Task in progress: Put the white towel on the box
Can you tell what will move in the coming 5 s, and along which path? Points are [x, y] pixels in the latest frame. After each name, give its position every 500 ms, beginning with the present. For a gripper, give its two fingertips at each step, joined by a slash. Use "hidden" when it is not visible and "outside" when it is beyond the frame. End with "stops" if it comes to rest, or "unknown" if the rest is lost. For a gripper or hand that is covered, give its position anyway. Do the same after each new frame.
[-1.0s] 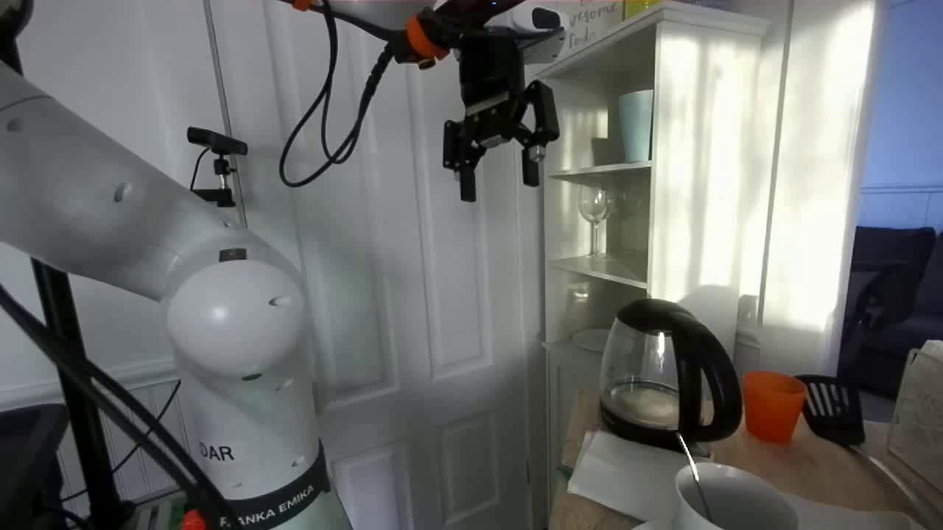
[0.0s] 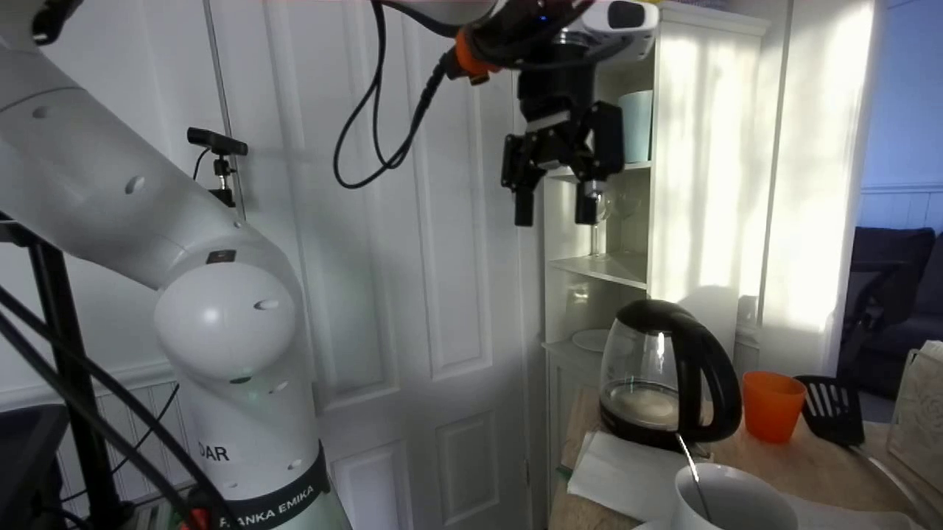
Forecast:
gripper: [581, 222]/[525, 225] [726, 310]/[658, 282] [840, 395]/[776, 347] outside/[893, 460] outside/[914, 485] outside/[914, 486] outside/[928, 510] outside outside outside outside

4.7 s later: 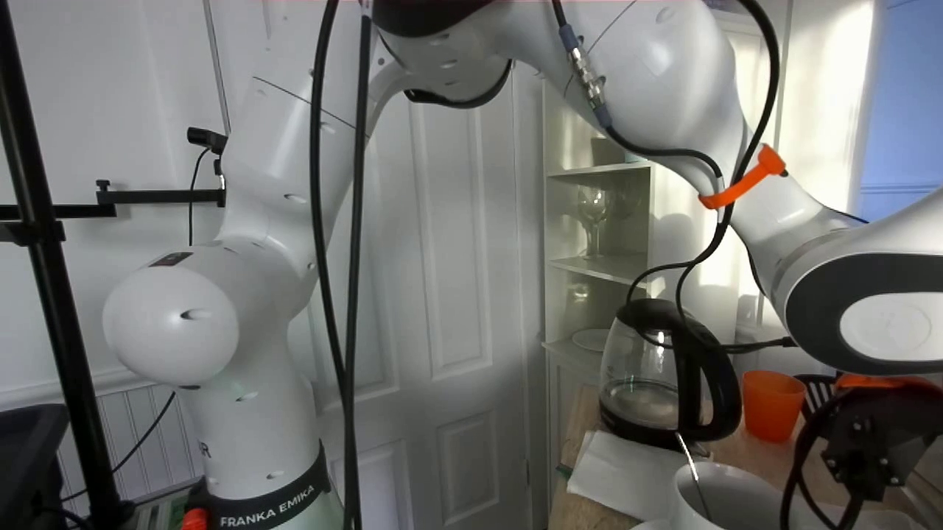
white towel: [846, 517] [851, 518] [884, 515] [919, 511] [932, 427] hidden hidden hidden hidden hidden hidden

